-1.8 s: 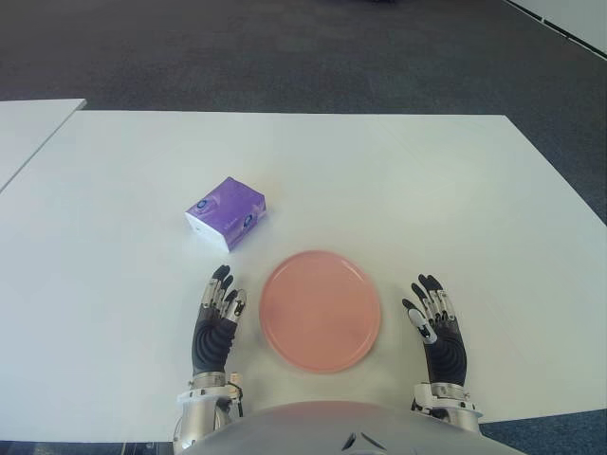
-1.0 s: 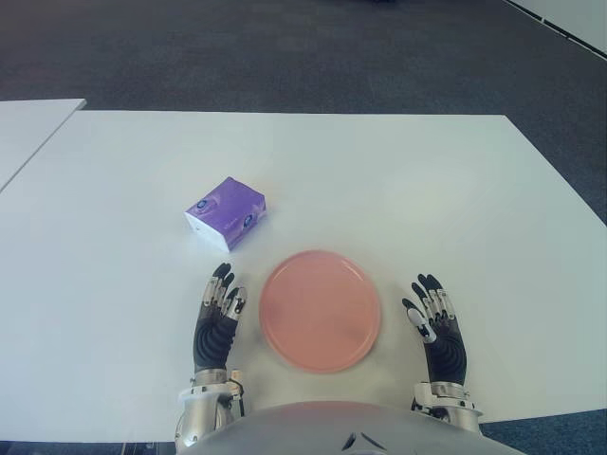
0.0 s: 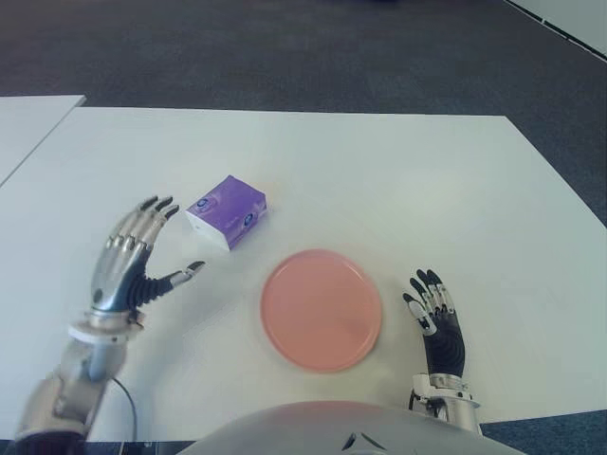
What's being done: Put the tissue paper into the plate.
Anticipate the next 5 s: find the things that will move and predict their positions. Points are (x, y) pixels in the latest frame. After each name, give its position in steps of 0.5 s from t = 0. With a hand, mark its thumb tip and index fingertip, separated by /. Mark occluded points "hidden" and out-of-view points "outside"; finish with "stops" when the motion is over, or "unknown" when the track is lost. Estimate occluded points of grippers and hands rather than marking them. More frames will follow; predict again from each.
left robot hand: (204, 263)/(178, 207) (211, 256)/(195, 185) (220, 244)/(210, 173) (228, 236)/(221, 166) (236, 234)/(228, 166) (243, 232)/(233, 167) (245, 230)/(236, 168) (248, 228)/(238, 170) (247, 226)/(237, 168) (249, 228)/(240, 171) (251, 228)/(244, 172)
right robot hand: (405, 295)/(429, 270) (405, 288)/(428, 265) (407, 288)/(428, 261) (409, 288)/(429, 258) (409, 287)/(431, 256) (409, 287)/(431, 256) (411, 286)/(432, 255) stops

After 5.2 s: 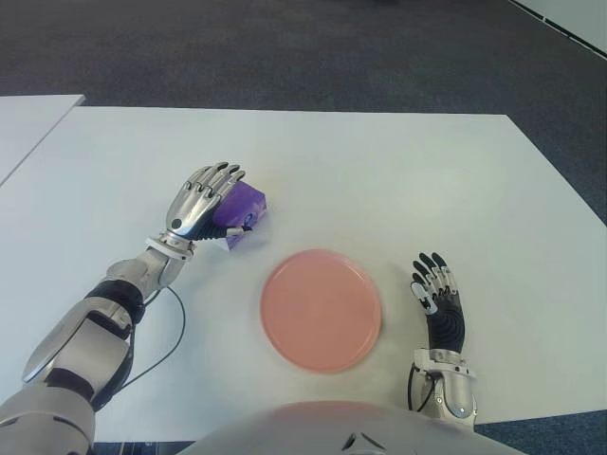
purple tissue pack: (227, 213) (228, 213) (228, 213) (228, 211) (227, 210) (226, 209) (223, 207) (220, 205) (218, 203) (216, 201) (215, 198)
left robot hand: (252, 228)/(245, 173) (257, 233)/(249, 178) (259, 233)/(250, 180) (263, 233)/(252, 181) (264, 233)/(252, 183) (263, 232)/(251, 183) (262, 228)/(249, 182) (260, 228)/(247, 183) (258, 229)/(243, 182) (259, 225)/(238, 181) (257, 222)/(235, 179)
right robot hand: (413, 282)/(434, 253) (412, 282)/(434, 253) (413, 282)/(436, 254) (420, 284)/(444, 255) (431, 287)/(458, 258) (442, 290)/(471, 262) (454, 301)/(483, 268) (464, 308)/(491, 272) (467, 310)/(492, 274) stops

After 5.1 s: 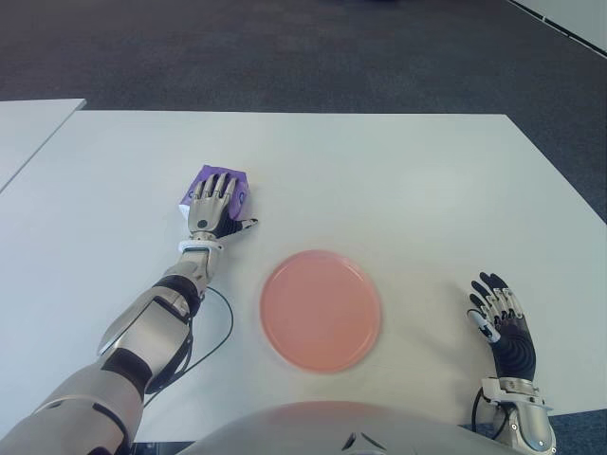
purple tissue pack: (214, 198) (213, 198) (211, 198) (211, 199) (209, 203) (208, 207) (208, 209) (208, 209) (208, 209) (202, 209) (200, 209)
left robot hand: (257, 221)/(234, 178) (256, 221)/(233, 178) (254, 222)/(232, 178) (253, 221)/(231, 180) (248, 220)/(230, 186) (246, 220)/(230, 188) (247, 220)/(230, 188) (247, 220)/(230, 187) (247, 220)/(230, 187) (246, 214)/(220, 181) (248, 208)/(215, 173)
right robot hand: (469, 311)/(492, 274) (469, 310)/(493, 273) (470, 310)/(493, 272) (474, 309)/(497, 272) (484, 307)/(507, 271) (490, 305)/(512, 270) (491, 304)/(513, 268) (494, 303)/(516, 267) (497, 301)/(519, 266) stops

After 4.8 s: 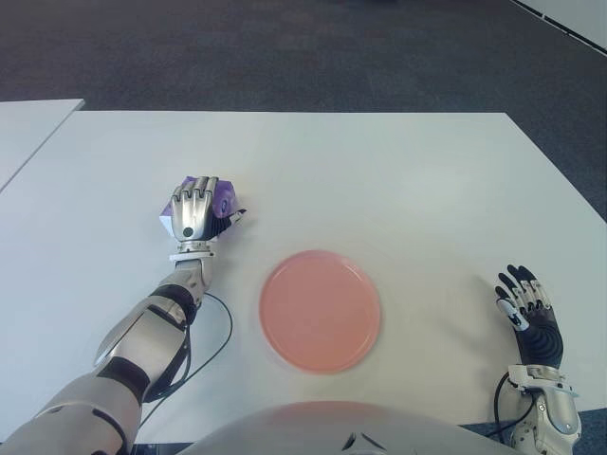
left robot hand: (246, 210)/(214, 178) (252, 205)/(215, 165) (257, 210)/(224, 167) (255, 212)/(224, 168) (247, 215)/(215, 172) (238, 217)/(206, 175) (234, 218)/(203, 175) (231, 218)/(201, 174) (229, 217)/(198, 173) (226, 215)/(196, 172) (226, 209)/(194, 163)
right robot hand: (498, 300)/(521, 266) (498, 299)/(520, 265) (498, 298)/(521, 264) (496, 298)/(519, 264) (493, 298)/(517, 264) (493, 299)/(517, 264) (492, 299)/(516, 265) (491, 299)/(516, 265) (489, 298)/(514, 264) stops

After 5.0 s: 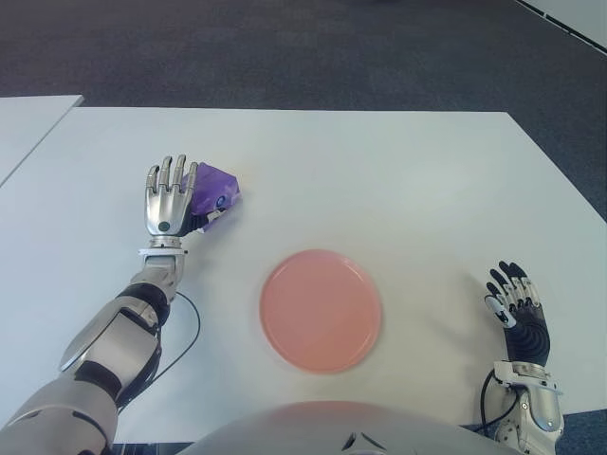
left robot hand: (226, 209)/(194, 163) (227, 204)/(196, 156) (226, 206)/(196, 158) (226, 205)/(198, 158) (228, 207)/(199, 161) (230, 211)/(201, 167) (232, 214)/(203, 173) (232, 217)/(205, 176) stops
right robot hand: (487, 296)/(511, 263) (485, 296)/(510, 263) (484, 297)/(508, 263) (483, 297)/(508, 263) (483, 298)/(507, 264) (482, 300)/(507, 265) (482, 301)/(507, 266) (483, 304)/(507, 268) (488, 308)/(511, 271) stops

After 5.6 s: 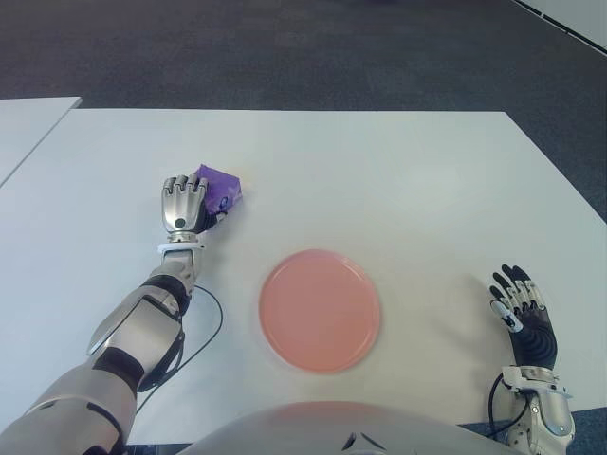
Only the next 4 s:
purple tissue pack: (205, 196) (206, 197) (208, 198) (208, 198) (207, 199) (205, 198) (202, 179) (215, 182) (229, 185)
left robot hand: (226, 212)/(204, 180) (226, 213)/(206, 180) (227, 213)/(207, 181) (227, 213)/(208, 181) (227, 212)/(207, 181) (226, 211)/(206, 180) (224, 192)/(202, 158) (236, 197)/(219, 160) (248, 201)/(236, 161)
right robot hand: (492, 301)/(515, 266) (512, 294)/(530, 268) (532, 287)/(544, 270) (548, 281)/(555, 273) (548, 283)/(551, 277) (540, 285)/(537, 281) (532, 288)/(528, 285) (528, 288)/(523, 284) (524, 287)/(517, 283)

